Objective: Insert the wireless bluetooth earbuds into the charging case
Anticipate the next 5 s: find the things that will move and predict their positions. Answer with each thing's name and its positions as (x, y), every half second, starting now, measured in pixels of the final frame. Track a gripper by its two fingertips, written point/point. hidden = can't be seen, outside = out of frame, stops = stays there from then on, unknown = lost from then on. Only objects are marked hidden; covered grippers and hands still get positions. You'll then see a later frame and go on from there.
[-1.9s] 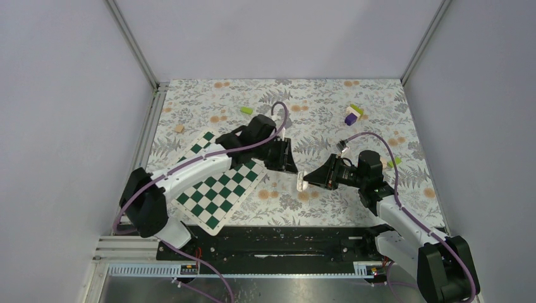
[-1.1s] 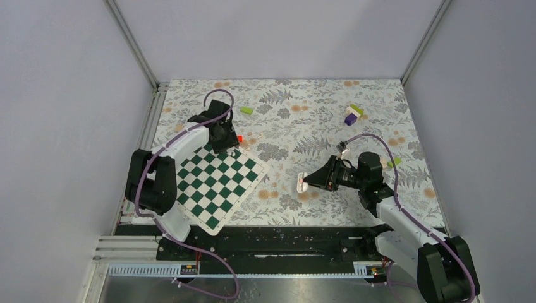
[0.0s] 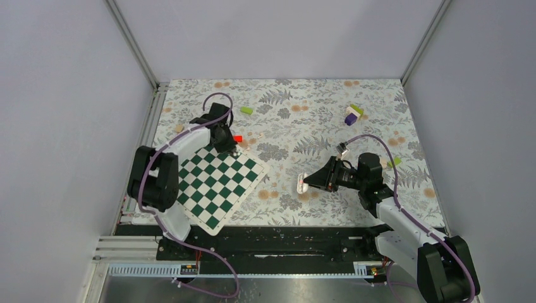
white charging case: (301, 183) (302, 183) (302, 184) (302, 184) (302, 184) (302, 184) (302, 184) (303, 185) (317, 184) (321, 188) (321, 188)
white earbud: (235, 154) (272, 176) (275, 177) (276, 178) (277, 179) (282, 181) (284, 186) hidden hidden hidden hidden
robot's left gripper: (234, 152)/(235, 151) (271, 174)/(272, 174) (271, 176)/(276, 175) (269, 175)/(275, 175) (267, 178)/(270, 178) (276, 182)/(279, 182) (273, 184)/(277, 184) (276, 183)/(284, 188) (282, 184)/(289, 190) stops
robot's right gripper: (304, 180)/(305, 182) (304, 180)/(306, 181) (305, 181)/(306, 183) (304, 181)/(306, 183) (305, 181)/(306, 183) (305, 181)/(306, 183) (305, 181)/(306, 183) (305, 181)/(307, 183) (319, 179)/(322, 180) (322, 184)/(326, 186) (322, 184)/(326, 186)

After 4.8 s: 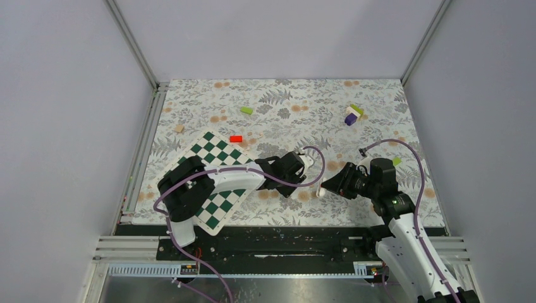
robot's left gripper: (285, 185)/(291, 191) (284, 183)/(290, 189) (284, 182)/(290, 188) (283, 180)/(289, 187) (286, 180)/(290, 184) (283, 177)/(291, 185) (274, 171)/(283, 171) (281, 189)/(289, 187) (283, 179)/(290, 177) (276, 178)/(284, 176) (278, 179)/(288, 182)

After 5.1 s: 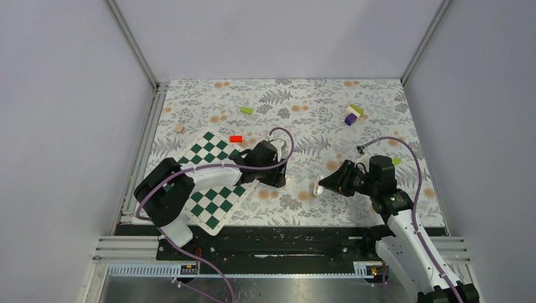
white charging case: (318, 187) (318, 187) (318, 187) (318, 187) (318, 187) (318, 187) (318, 187) (314, 186) (308, 185) stops
white earbud: (287, 178) hidden hidden (287, 178) (288, 178) (288, 178) (288, 177) (288, 179) (292, 186) (295, 191) (297, 187)
robot's left gripper: (275, 180)/(285, 183) (282, 180)/(288, 180) (282, 182)/(288, 181) (281, 181)/(285, 180) (281, 180)/(286, 179) (285, 179)/(288, 178) (285, 178)/(286, 178) (288, 174)/(289, 174) (289, 189)/(290, 189) (293, 190)/(293, 190) (296, 187)/(297, 187)
robot's right gripper: (320, 182)/(323, 184) (320, 182)/(323, 184) (320, 182)/(323, 184) (319, 182)/(323, 184) (319, 182)/(323, 184) (319, 182)/(323, 184) (319, 182)/(323, 184) (316, 183)/(319, 184) (309, 182)/(312, 183) stops

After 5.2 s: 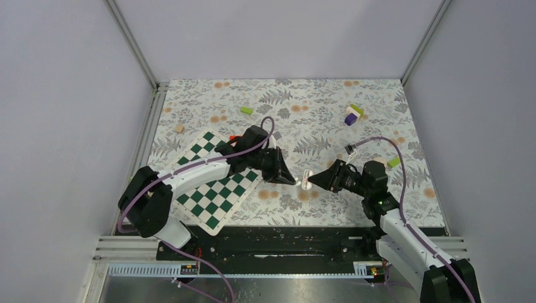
white charging case: (307, 180) (306, 171) (305, 174) (302, 176) (298, 173) (294, 165) stops
white earbud: (298, 182) (298, 168) (292, 162) hidden hidden (290, 150) (290, 157) (290, 159) (290, 160) (291, 160) hidden
robot's left gripper: (294, 183)/(295, 182) (295, 168)/(295, 167) (290, 158)/(291, 158) (283, 160)/(284, 161) (286, 143)/(286, 144) (287, 146)/(287, 147) (289, 155)/(288, 156) (288, 156)/(288, 157) (290, 157)/(289, 158) stops
robot's right gripper: (308, 178)/(311, 178) (307, 170)/(309, 170) (308, 172)/(310, 172) (304, 175)/(307, 177) (299, 167)/(301, 170) (295, 156)/(296, 161) stops

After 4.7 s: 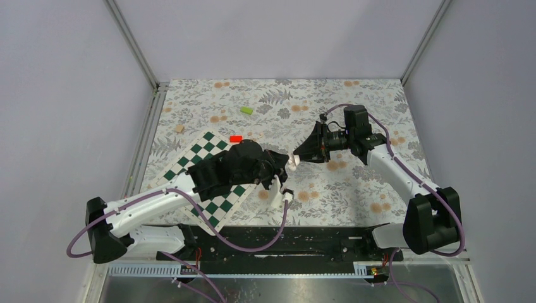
white charging case: (293, 162) (294, 161) (295, 161) (296, 161) (297, 161) (297, 161) (295, 162) (290, 165) (282, 162) (286, 172) (290, 179)
robot's left gripper: (289, 159)/(289, 160) (290, 161)/(289, 162) (292, 162)/(292, 163) (294, 160)/(292, 164) (298, 155)/(294, 162) (299, 152)/(295, 159) (293, 142)/(291, 154) (254, 119)/(273, 137) (234, 128)/(260, 135) (232, 133)/(258, 137) (233, 134)/(259, 138)
robot's right gripper: (294, 153)/(295, 158) (294, 152)/(295, 157) (294, 153)/(296, 158) (294, 153)/(296, 158) (294, 153)/(296, 158) (294, 153)/(296, 158) (295, 154)/(296, 159) (291, 158)/(292, 162) (284, 156)/(285, 160) (288, 166)/(290, 170) (291, 175)/(293, 179)

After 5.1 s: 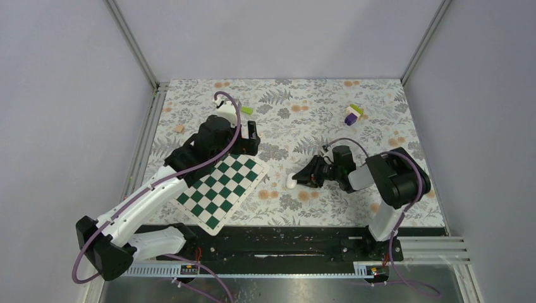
white charging case: (291, 181) (331, 175) (342, 184) stops
beige charging case: hidden hidden hidden (379, 162) (379, 162) (379, 162) (379, 162) (379, 162) (375, 160) (323, 163) (309, 175)
robot's left gripper: (234, 135)/(259, 139) (216, 145)/(241, 140) (215, 151)/(238, 144) (218, 150)/(241, 143) (220, 147)/(243, 141) (218, 146)/(241, 141) (217, 146)/(240, 140) (217, 146)/(241, 140) (218, 146)/(241, 141) (232, 156)/(255, 153) (234, 163)/(257, 159)
robot's right gripper: (293, 177)/(296, 180) (334, 171)/(337, 175) (345, 179)/(349, 184) (356, 175)/(368, 194) (377, 151)/(386, 173) (377, 151)/(384, 171) (380, 153)/(386, 171) (378, 155)/(384, 169) (376, 154)/(381, 165) (320, 155)/(330, 162) (302, 173)/(315, 178)

